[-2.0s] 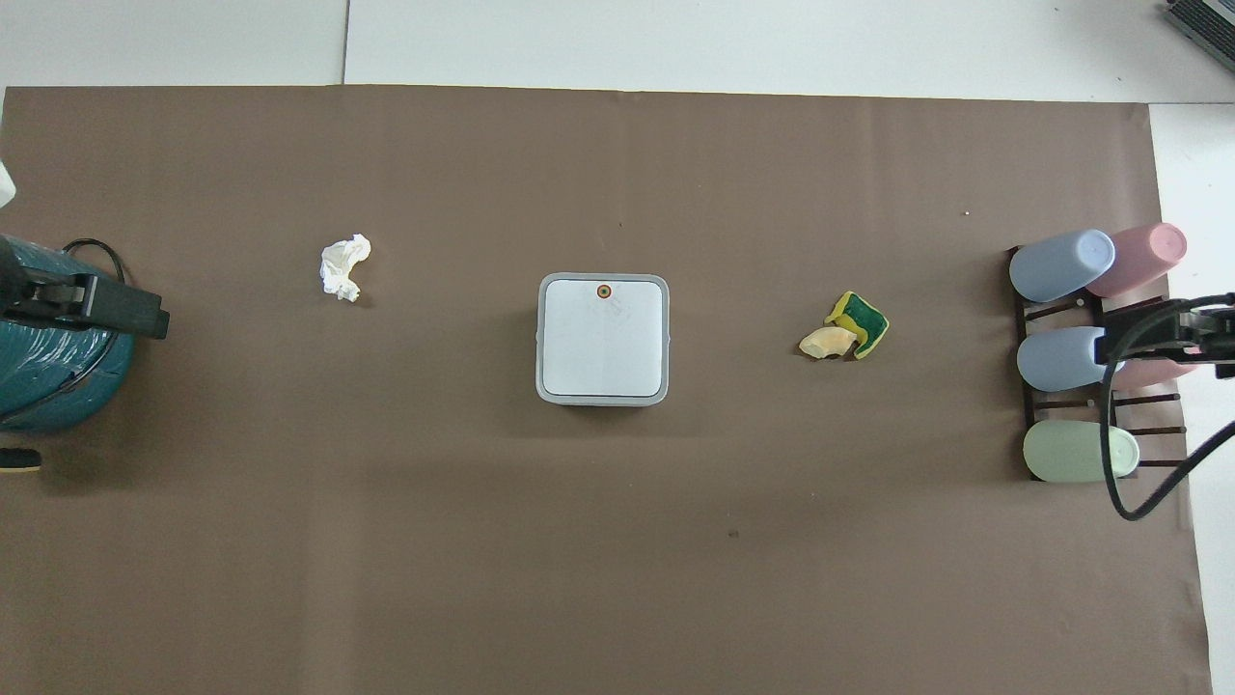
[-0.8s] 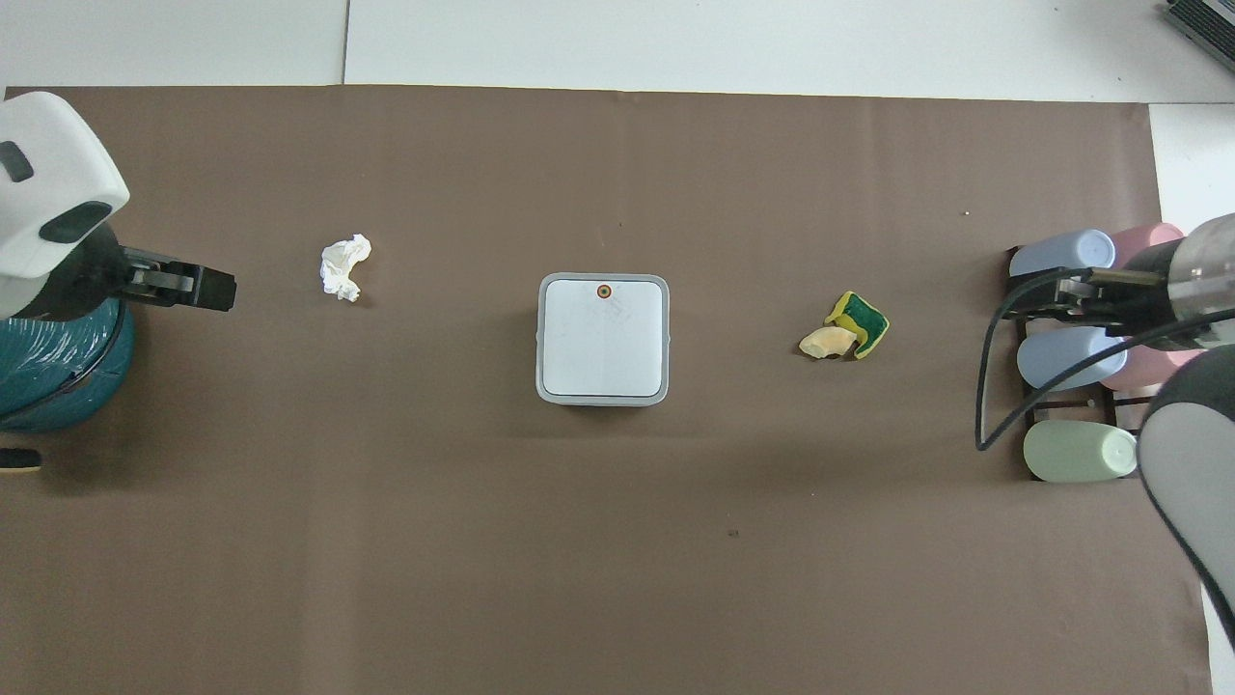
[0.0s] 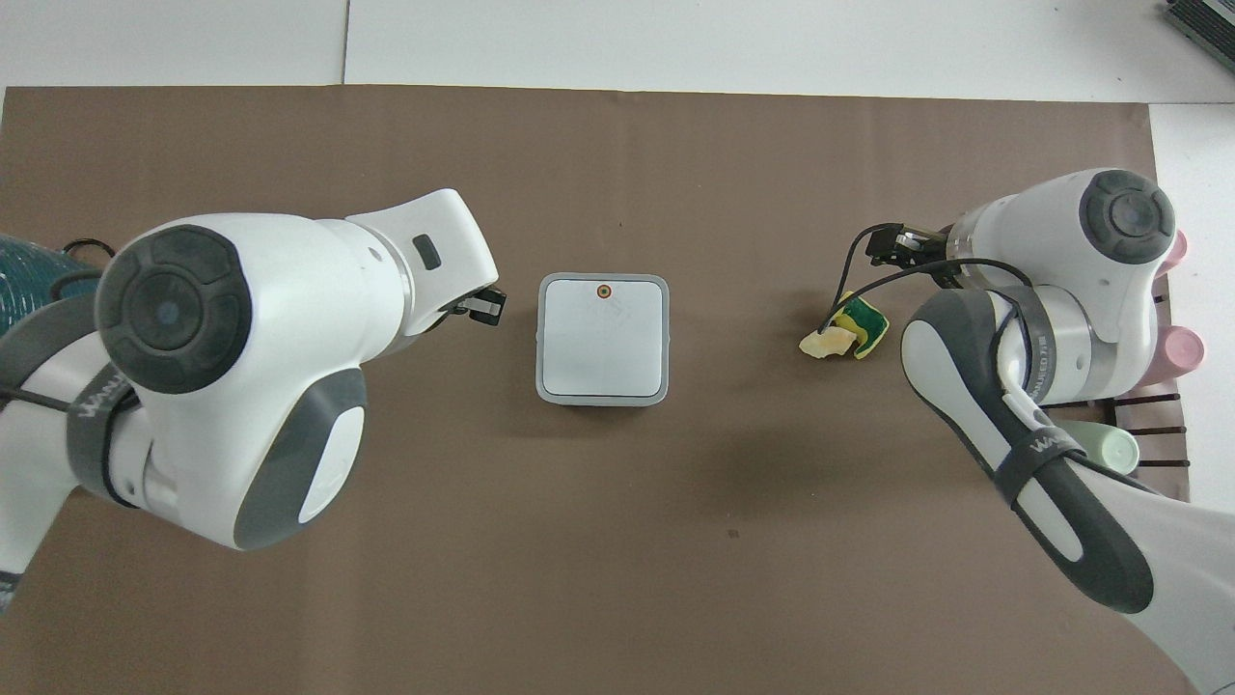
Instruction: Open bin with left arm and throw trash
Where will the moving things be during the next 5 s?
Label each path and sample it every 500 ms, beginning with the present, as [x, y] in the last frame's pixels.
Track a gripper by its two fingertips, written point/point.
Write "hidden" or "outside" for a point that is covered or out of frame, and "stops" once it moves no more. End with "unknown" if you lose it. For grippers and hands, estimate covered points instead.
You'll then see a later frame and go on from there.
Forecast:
white bin lid: [602, 338] [602, 338] [602, 338] [602, 338] [602, 338] [602, 338] [602, 353] [602, 380] stops
yellow-green sponge: [859, 322] [859, 322] [859, 322] [863, 322] [876, 310] [893, 286] [858, 275] [747, 286] [650, 315] [599, 326] [573, 348]
robot's left gripper: [463, 276]/[462, 276] [563, 274]/[562, 274] [601, 281]/[600, 281] [603, 288]/[603, 288] [605, 288]/[605, 288] [605, 289]/[604, 289] [567, 311]/[566, 310] [444, 319]/[443, 319] [359, 295]/[339, 293] [348, 256]/[264, 250] [355, 231]/[280, 230]
robot's right gripper: [943, 282]/[878, 257] [891, 311]/[831, 283] [891, 331]/[831, 306] [872, 325]/[850, 316] [877, 295]/[872, 293] [893, 267]/[886, 265] [864, 257]/[859, 254] [710, 260]/[704, 256] [615, 297]/[610, 294] [615, 327]/[583, 307] [634, 332]/[571, 293]

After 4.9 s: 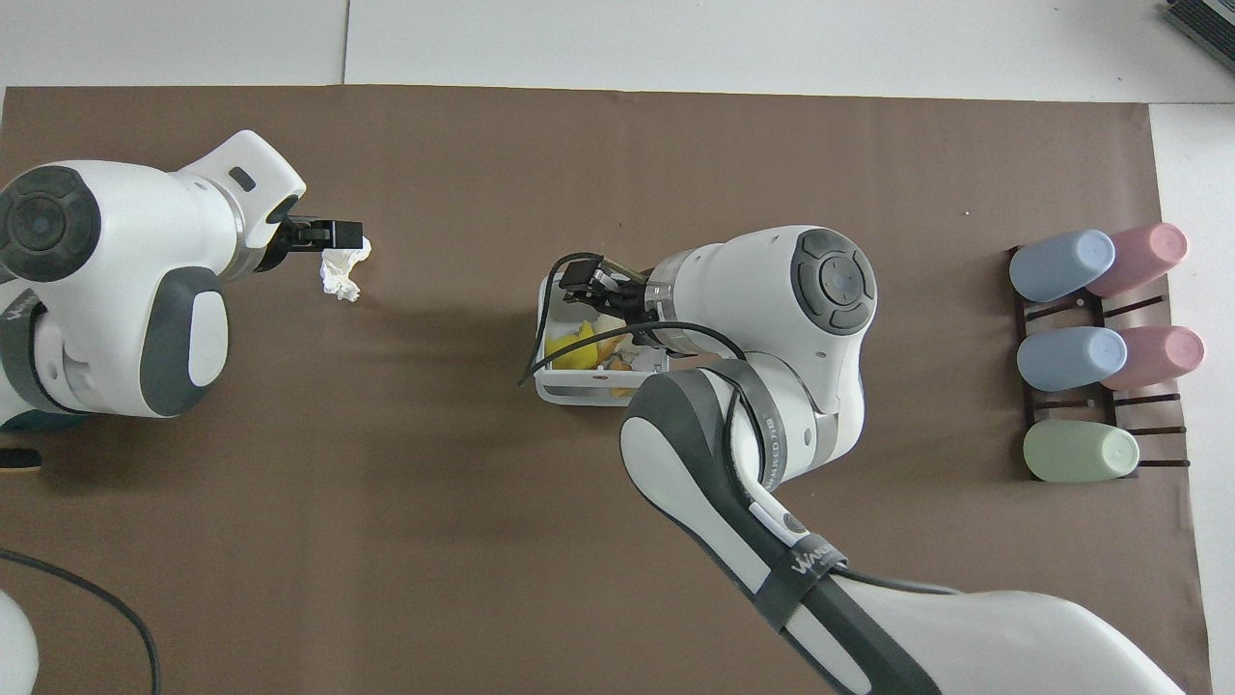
crumpled white tissue: [343, 266] [343, 266] [344, 263] [348, 236] [440, 248] hidden hidden [594, 340] stops
small bread piece: hidden hidden [830, 344] [830, 344] [829, 346] [830, 351] [845, 303] [752, 264] [655, 304] [614, 335] [617, 349]
robot's left gripper: [349, 231]/[273, 230] [361, 238]/[292, 236] [355, 263]/[315, 262] [333, 234]/[331, 234] [439, 228]/[436, 227] [578, 314]/[575, 314] [621, 339]/[578, 323] [558, 318]/[477, 297] [369, 291]/[279, 278] [226, 290]/[126, 277] [179, 306]/[71, 293]
robot's right gripper: [634, 334]/[572, 295] [694, 288]/[628, 248] [868, 279]/[801, 247] [884, 344]/[819, 320] [871, 352]/[810, 326] [839, 346]/[823, 339] [854, 293]/[847, 290] [760, 256]/[754, 251] [628, 295]/[622, 290] [621, 332]/[616, 328] [631, 353]/[582, 316]

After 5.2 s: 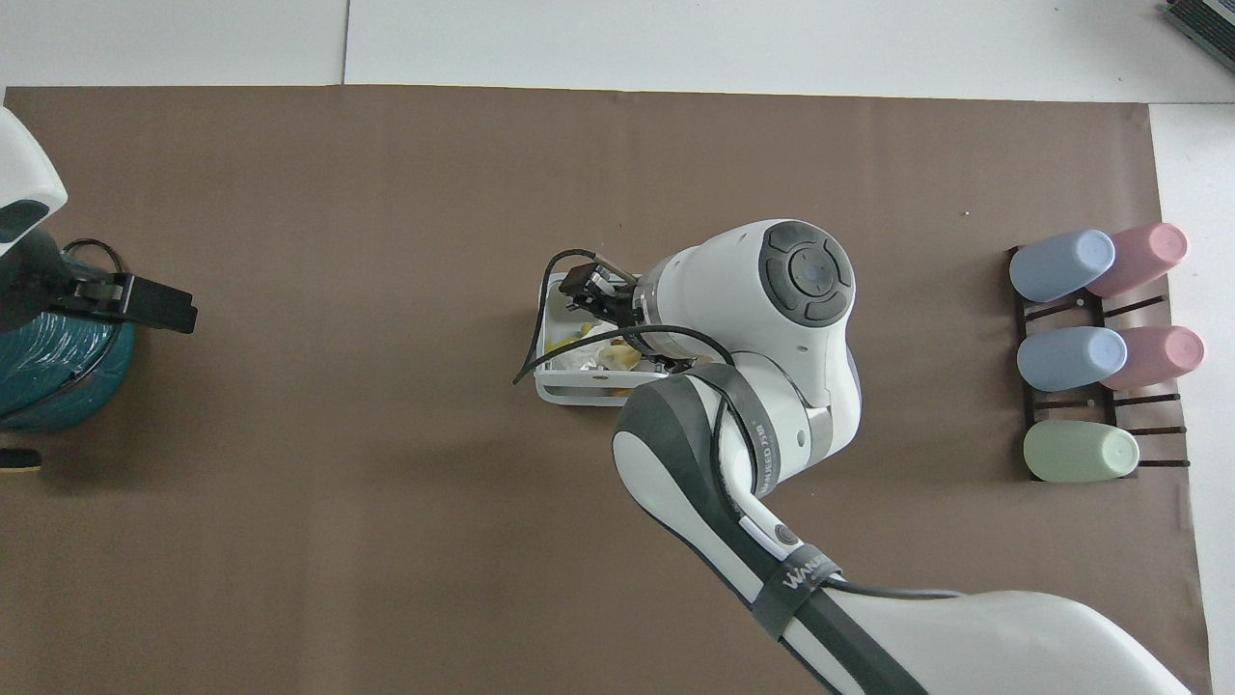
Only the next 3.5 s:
small bread piece: [617, 353] [616, 348] [585, 344] [563, 337] stops
robot's right gripper: [636, 349]/[575, 304] [632, 339]/[571, 292] [624, 344]/[558, 305] [646, 331]/[575, 300] [796, 254]/[712, 235] [1028, 264]/[928, 240] [1198, 321]/[1089, 300] [1229, 341]/[1115, 324]

